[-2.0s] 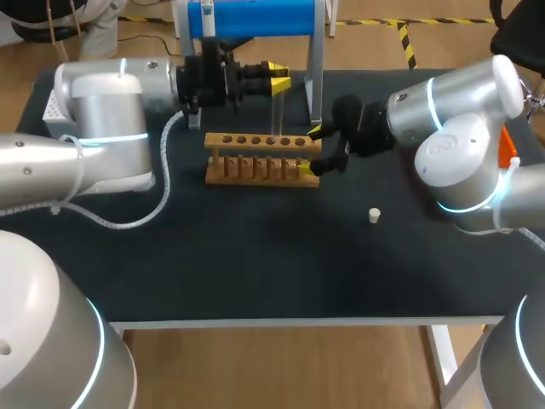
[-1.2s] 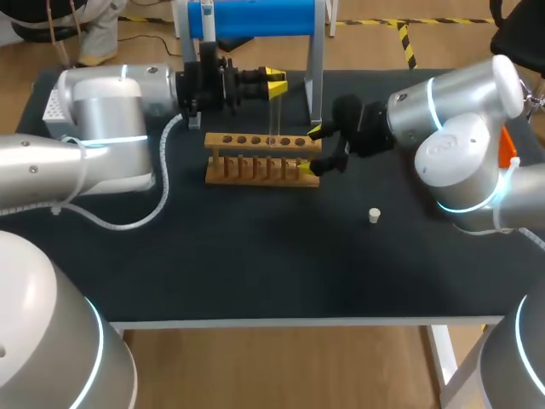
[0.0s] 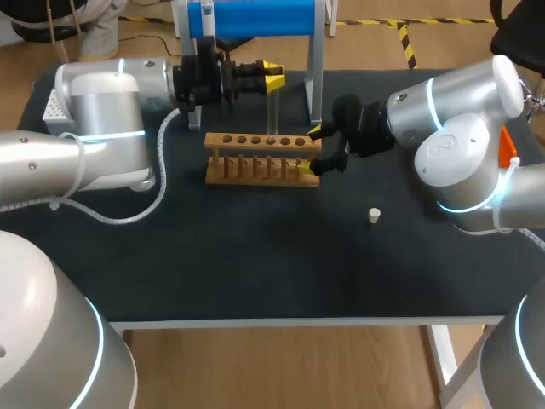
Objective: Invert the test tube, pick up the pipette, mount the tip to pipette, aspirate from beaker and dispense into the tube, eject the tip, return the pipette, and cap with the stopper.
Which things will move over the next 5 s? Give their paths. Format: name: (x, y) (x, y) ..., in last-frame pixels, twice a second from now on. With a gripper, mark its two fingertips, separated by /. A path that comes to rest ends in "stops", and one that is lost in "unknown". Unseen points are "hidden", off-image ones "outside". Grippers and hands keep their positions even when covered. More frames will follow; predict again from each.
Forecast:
clear glass test tube: (273, 102) (273, 106) (272, 109) (271, 112) (271, 113) (270, 116) (269, 119) (268, 121) (268, 123) stops
robot's left gripper: (284, 70)/(285, 76) (283, 74)/(284, 80) (283, 78)/(284, 84) (281, 84)/(282, 90) (282, 86)/(282, 92) (280, 92)/(281, 98) (278, 93)/(279, 98) (275, 96)/(276, 101) (275, 99)/(276, 104) stops

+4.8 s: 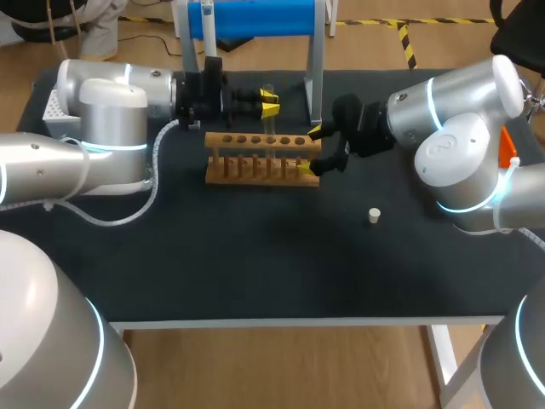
robot's left gripper: (278, 100)/(279, 106) (279, 102)/(280, 108) (278, 103)/(279, 109) (277, 100)/(280, 114) (276, 94)/(281, 120) (271, 90)/(276, 116) (234, 84)/(242, 109) (192, 86)/(205, 111) (173, 81)/(189, 105) (48, 103)/(77, 116) (0, 120)/(39, 124)

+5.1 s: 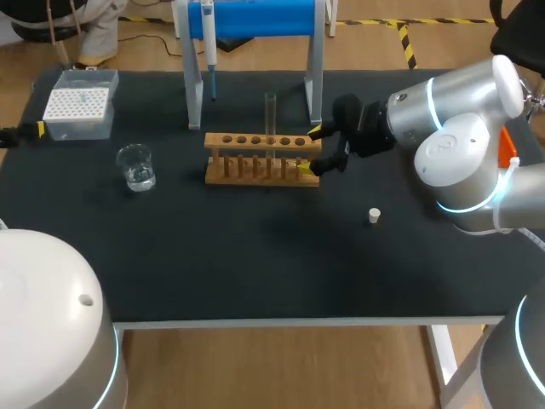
robot's left gripper: (1, 120)/(40, 124) outside/(39, 121) (21, 93)/(59, 96) (38, 94)/(74, 94) (52, 95)/(87, 96) (55, 94)/(91, 94) (61, 93)/(96, 94) (69, 93)/(93, 94) (72, 92)/(92, 93) (75, 93)/(93, 93) (76, 96)/(92, 96)

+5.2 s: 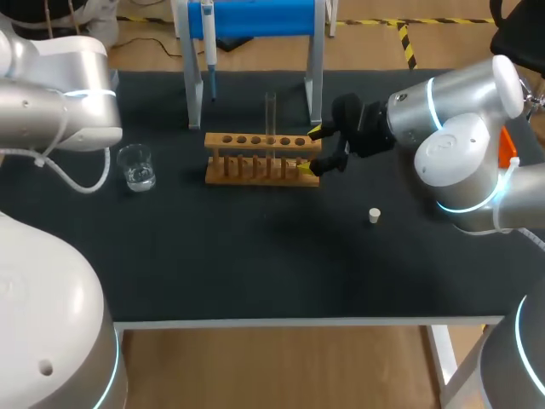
robot's left gripper: (76, 96)/(92, 96) (75, 96)/(91, 96) (77, 96)/(91, 96) (76, 94)/(91, 94) (76, 94)/(90, 94) (82, 95)/(85, 95) (81, 91)/(84, 92) (78, 78)/(81, 78) (76, 57)/(79, 57) (108, 68)/(110, 69) (91, 67)/(93, 68)

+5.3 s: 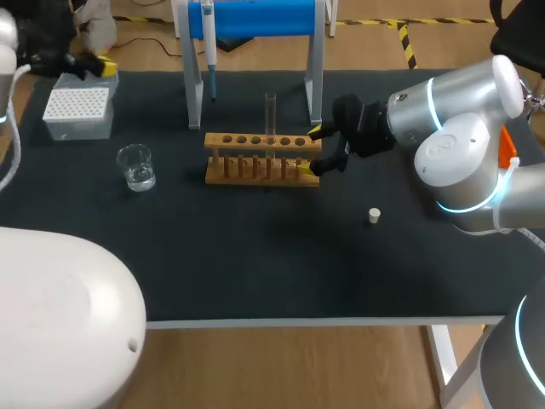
translucent blue pipette tip: (113, 80) (164, 86) (209, 100) (238, 113) (244, 116) stops
robot's left gripper: (114, 65)/(116, 66) (170, 67)/(170, 69) (215, 86)/(215, 88) (247, 97)/(247, 99) (251, 99)/(252, 101) stops
robot's right gripper: (298, 169)/(306, 140) (298, 169)/(306, 140) (298, 169)/(306, 140) (298, 169)/(306, 140) (298, 169)/(306, 140) (297, 165)/(306, 135) (317, 175)/(320, 142) (327, 170)/(325, 133) (294, 154)/(290, 118) (258, 138)/(254, 106) (238, 135)/(235, 106)

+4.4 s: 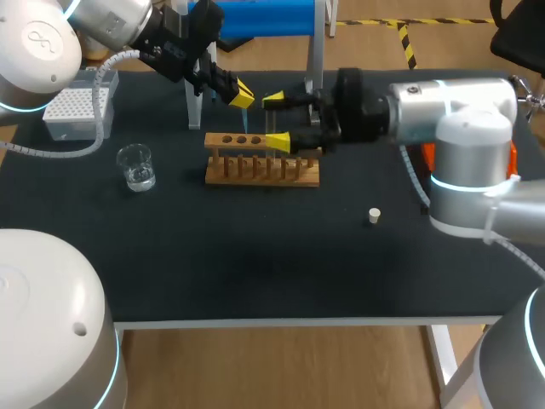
translucent blue pipette tip: (244, 116) (244, 116) (244, 116) (244, 116) (250, 118) (281, 128) (312, 138) (379, 155) (445, 171) (444, 173) (442, 176)
robot's left gripper: (252, 99)/(252, 101) (252, 99)/(252, 101) (252, 99)/(252, 101) (252, 99)/(252, 101) (252, 99)/(252, 102) (251, 95)/(253, 106) (249, 86)/(254, 115) stops
robot's right gripper: (262, 138)/(259, 106) (242, 137)/(239, 106) (228, 128)/(227, 108) (228, 121)/(227, 110) (231, 117)/(230, 114) (235, 119)/(234, 117) (296, 139)/(296, 137) (380, 161)/(379, 159) (430, 174)/(429, 172) (433, 180)/(432, 177) (428, 179)/(427, 176)

